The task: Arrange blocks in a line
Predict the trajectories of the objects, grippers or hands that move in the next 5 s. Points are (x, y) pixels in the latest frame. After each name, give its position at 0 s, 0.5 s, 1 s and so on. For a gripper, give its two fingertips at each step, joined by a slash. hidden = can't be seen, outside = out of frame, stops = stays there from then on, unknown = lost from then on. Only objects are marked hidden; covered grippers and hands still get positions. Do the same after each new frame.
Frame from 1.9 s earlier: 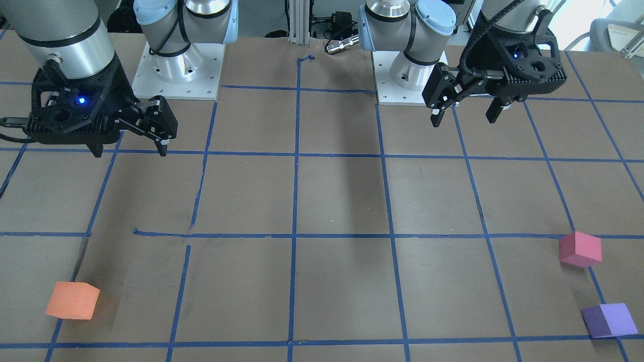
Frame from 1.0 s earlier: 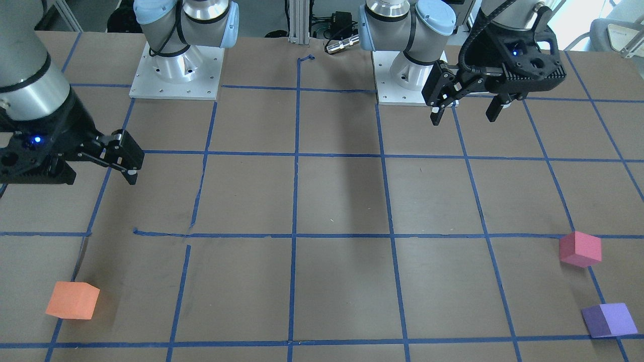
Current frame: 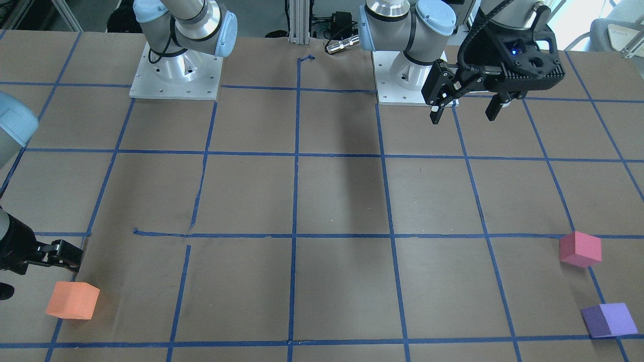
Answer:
orange block: (72, 301) (72, 301) (72, 301) (72, 299) (150, 278) (257, 251) (290, 249) (308, 253) (326, 257) (331, 261) (331, 261)
robot's left gripper: (486, 118)/(435, 121) (486, 116)/(435, 119) (488, 116)/(437, 119) (489, 115)/(438, 119) (494, 117)/(443, 120) (497, 122)/(446, 125) (502, 123)/(451, 127) (502, 123)/(453, 128) (501, 125)/(452, 129) (502, 124)/(453, 129) (497, 141)/(448, 145)
robot's right gripper: (75, 267)/(26, 270) (93, 289)/(50, 292) (96, 294)/(56, 297) (88, 296)/(61, 297) (143, 278)/(114, 281) (269, 241)/(243, 242) (325, 237)/(301, 239) (332, 246)/(309, 247) (335, 247)/(312, 248) (343, 250)/(308, 252) (315, 243)/(274, 244)

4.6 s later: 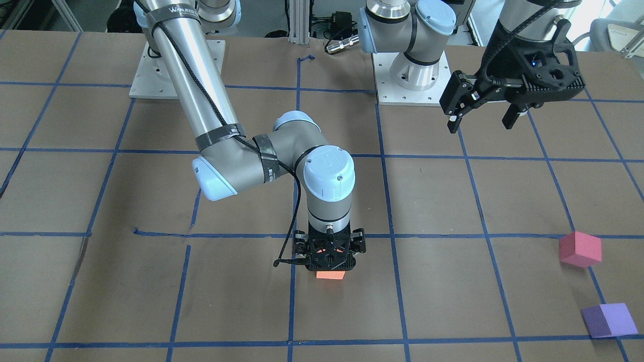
orange block: (331, 261) (331, 261) (331, 261) (331, 261) (331, 261) (331, 261) (331, 261) (348, 265) (439, 269) (537, 272) (613, 276)
robot's left gripper: (503, 126)/(453, 130) (491, 154)/(443, 158) (437, 219)/(392, 221) (374, 257)/(334, 262) (352, 267)/(313, 271) (349, 265)/(311, 267) (345, 266)/(316, 267) (356, 265)/(334, 267) (471, 279)/(449, 286) (585, 274)/(563, 279) (623, 279)/(600, 283)
robot's right gripper: (342, 250)/(305, 251) (296, 238)/(253, 239) (206, 170)/(156, 172) (178, 117)/(123, 122) (169, 98)/(112, 101) stops

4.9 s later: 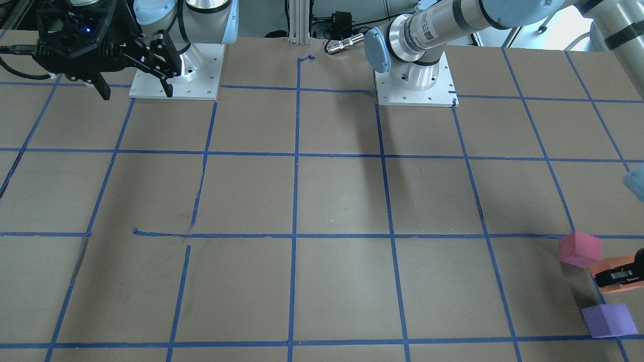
orange block: (614, 275) (608, 280) (602, 285) (596, 291) stops
robot's left gripper: (622, 277)/(599, 282) (619, 286)/(598, 290) (611, 291)/(590, 295) (602, 294)/(581, 297) (598, 294)/(577, 297) (601, 295)/(580, 298) (601, 295)/(580, 297) (613, 289)/(577, 292) (622, 257)/(584, 261) (603, 199)/(558, 205) (541, 166)/(489, 177)

